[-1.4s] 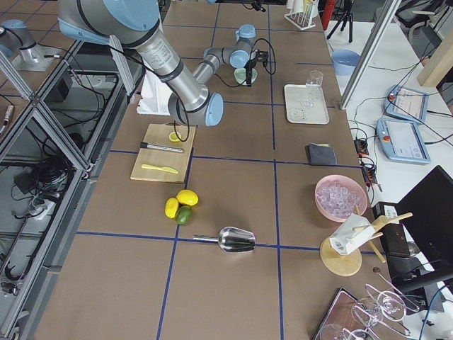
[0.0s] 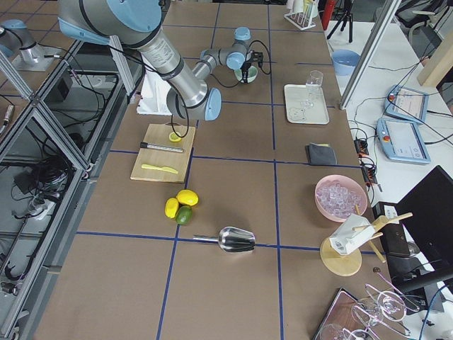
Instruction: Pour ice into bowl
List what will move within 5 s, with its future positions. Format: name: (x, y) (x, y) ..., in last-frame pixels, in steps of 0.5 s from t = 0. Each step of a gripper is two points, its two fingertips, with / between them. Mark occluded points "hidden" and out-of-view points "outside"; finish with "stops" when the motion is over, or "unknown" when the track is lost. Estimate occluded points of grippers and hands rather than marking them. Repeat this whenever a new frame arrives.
light green bowl: (246, 74) (251, 77) (256, 80) (258, 94) (255, 120) (249, 160) (246, 182) (246, 184) (246, 186) hidden hidden
robot's left gripper: outside/(269, 3) outside/(265, 5) outside/(261, 1) outside stops
robot's right gripper: (246, 81)/(246, 82) (250, 73)/(250, 73) (256, 84)/(256, 85) (259, 114)/(259, 114) (249, 155)/(249, 156) (244, 184)/(244, 185) (244, 192)/(244, 193) (250, 188)/(250, 203) (252, 196)/(256, 217) (249, 205)/(253, 230) (245, 213)/(247, 239)

